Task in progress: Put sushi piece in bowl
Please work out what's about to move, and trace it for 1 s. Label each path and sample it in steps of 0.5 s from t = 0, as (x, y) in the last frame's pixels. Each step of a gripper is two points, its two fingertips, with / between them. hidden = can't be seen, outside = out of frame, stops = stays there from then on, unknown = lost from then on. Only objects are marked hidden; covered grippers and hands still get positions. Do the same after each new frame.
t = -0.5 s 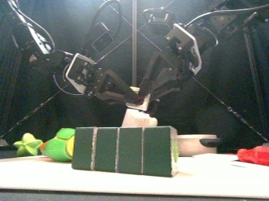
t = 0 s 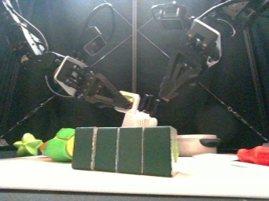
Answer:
white square sushi piece: (127, 102) (89, 106) (77, 123)
left gripper: (131, 106)/(125, 106) (92, 108)/(87, 107) (80, 125)/(77, 124)
right gripper: (161, 98)/(166, 100) (170, 120)/(174, 121) (171, 123)/(176, 123)

